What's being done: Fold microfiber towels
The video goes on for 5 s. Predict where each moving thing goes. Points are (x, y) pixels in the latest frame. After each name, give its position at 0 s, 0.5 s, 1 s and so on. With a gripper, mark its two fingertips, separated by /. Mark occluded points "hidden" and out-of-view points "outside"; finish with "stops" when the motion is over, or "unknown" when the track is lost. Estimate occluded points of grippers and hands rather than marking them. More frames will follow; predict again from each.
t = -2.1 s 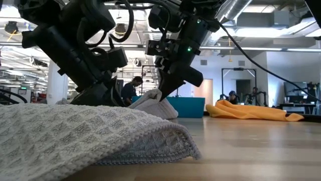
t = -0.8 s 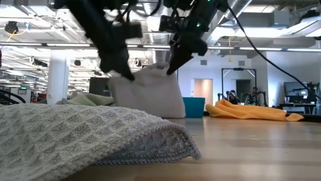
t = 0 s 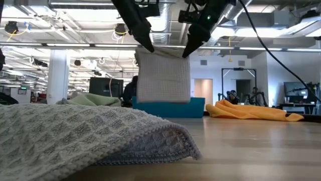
white folded towel: (164, 75) (169, 83) (167, 90) (168, 91) (170, 96) (171, 100) (171, 101) stops
robot's left gripper: (151, 52)/(151, 52) (154, 64)/(154, 64) (154, 77)/(154, 77) (155, 84)/(155, 84) (152, 85)/(153, 86) (154, 85)/(156, 87) (154, 85)/(157, 88) (158, 72)/(159, 74) (142, 54)/(142, 53) (133, 40)/(130, 38) (132, 42)/(130, 40)
robot's right gripper: (185, 58)/(185, 58) (188, 67)/(188, 67) (185, 84)/(185, 84) (185, 90)/(185, 89) (187, 90)/(187, 89) (186, 89)/(187, 88) (189, 90)/(192, 86) (195, 72)/(198, 70) (221, 54)/(217, 56) (220, 93)/(221, 91) (194, 89)/(196, 86)

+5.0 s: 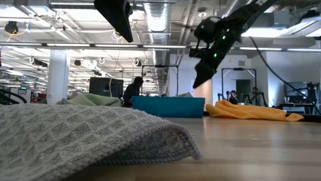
orange microfiber towel: (249, 112) (249, 112) (249, 112) (249, 112) (249, 112) (249, 112) (249, 112) (249, 112) (249, 112) (250, 112) (242, 109)
robot's left gripper: (132, 42)/(130, 40) (131, 45)/(130, 43) (130, 45)/(129, 44) (130, 45)/(129, 44) (130, 45)/(129, 44) (129, 46)/(128, 45) (127, 47)/(126, 46) (129, 46)/(128, 45) (129, 46)/(128, 45) (122, 57)/(122, 57) (158, 64)/(157, 66)
robot's right gripper: (194, 89)/(196, 86) (184, 100)/(186, 98) (184, 107)/(186, 105) (191, 114)/(193, 112) (193, 114)/(192, 113) (200, 85)/(200, 85) (229, 90)/(229, 89) (225, 113)/(225, 109) (230, 119)/(230, 116) (238, 117)/(238, 117) (227, 93)/(227, 93)

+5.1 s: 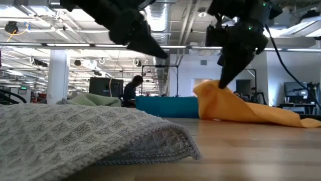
orange microfiber towel: (240, 108) (217, 103) (204, 98) (200, 97) (195, 98) (185, 102) (180, 101) (180, 101) (179, 99) (176, 97) (168, 91)
robot's left gripper: (167, 56)/(167, 57) (170, 51)/(172, 53) (166, 52)/(169, 54) (164, 57)/(168, 58) (166, 57)/(166, 57) (151, 55)/(151, 55) (147, 53)/(147, 53) (147, 53)/(147, 53) (146, 53)/(146, 53) (148, 41)/(148, 41) (148, 18)/(148, 18)
robot's right gripper: (221, 88)/(221, 88) (192, 68)/(192, 68) (180, 55)/(180, 55) (178, 53)/(178, 53) (179, 53)/(179, 54) (180, 51)/(180, 55) (166, 49)/(167, 49) (150, 56)/(155, 54) (159, 56)/(164, 54) (165, 59)/(169, 58) (164, 25)/(168, 27)

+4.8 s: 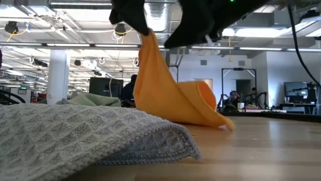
orange microfiber towel: (172, 94) (163, 86) (154, 78) (151, 75) (149, 74) (147, 73) (147, 73) (147, 73) (151, 71) (177, 61) (196, 57)
robot's left gripper: (147, 35)/(147, 35) (153, 2)/(153, 2) (152, 2)/(152, 2) (152, 2)/(152, 2) (149, 4)/(149, 4) (149, 1)/(149, 1) (148, 1)/(148, 1) (148, 1)/(148, 1) (148, 2)/(148, 2) (131, 10)/(131, 10) (140, 4)/(140, 4)
robot's right gripper: (165, 46)/(168, 46) (157, 36)/(161, 38) (147, 28)/(151, 32) (143, 26)/(147, 30) (151, 34)/(156, 36) (141, 42)/(145, 45) (148, 65)/(150, 68) (149, 68)/(150, 70) (156, 64)/(156, 64) (217, 17)/(217, 17) outside

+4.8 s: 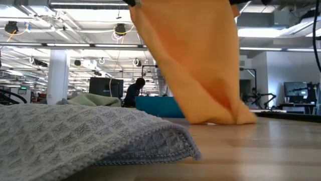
orange microfiber towel: (196, 56) (197, 58) (190, 51) (188, 51) (184, 59) (191, 68) (190, 77) (183, 87) (183, 97) (183, 101) (183, 106)
robot's left gripper: (133, 7)/(133, 7) (148, 5)/(148, 5) outside outside outside (127, 9)/(127, 9) (78, 32)/(78, 32) (90, 41)/(90, 41) (116, 64)/(116, 64) (118, 81)/(118, 81) (123, 84)/(123, 84)
robot's right gripper: (230, 3)/(230, 3) outside outside outside (233, 2)/(233, 2) (258, 20)/(258, 20) (318, 58)/(317, 58) (271, 62)/(271, 62) (238, 76)/(238, 76) (231, 90)/(231, 90) (226, 94)/(227, 93)

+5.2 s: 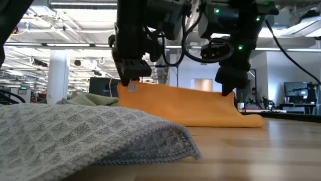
orange microfiber towel: (183, 108) (188, 117) (190, 120) (190, 120) (190, 120) (191, 120) (196, 118) (203, 113) (211, 108) (221, 104) (224, 106)
robot's left gripper: (123, 84)/(123, 85) (118, 80)/(120, 85) (91, 101)/(85, 106) (104, 104)/(98, 110) (116, 110)/(110, 115) (109, 120)/(103, 126) (131, 107)/(131, 107) (172, 79)/(172, 79) (208, 71)/(208, 71) (227, 71)/(227, 71) (237, 74)/(237, 74)
robot's right gripper: (224, 95)/(224, 93) (222, 97)/(224, 92) (235, 77)/(234, 75) (243, 62)/(240, 63) (243, 62)/(239, 63) (242, 62)/(239, 63) (244, 63)/(241, 63) (250, 62)/(246, 62) (248, 38)/(245, 42) (248, 40)/(246, 43) (253, 37)/(250, 40)

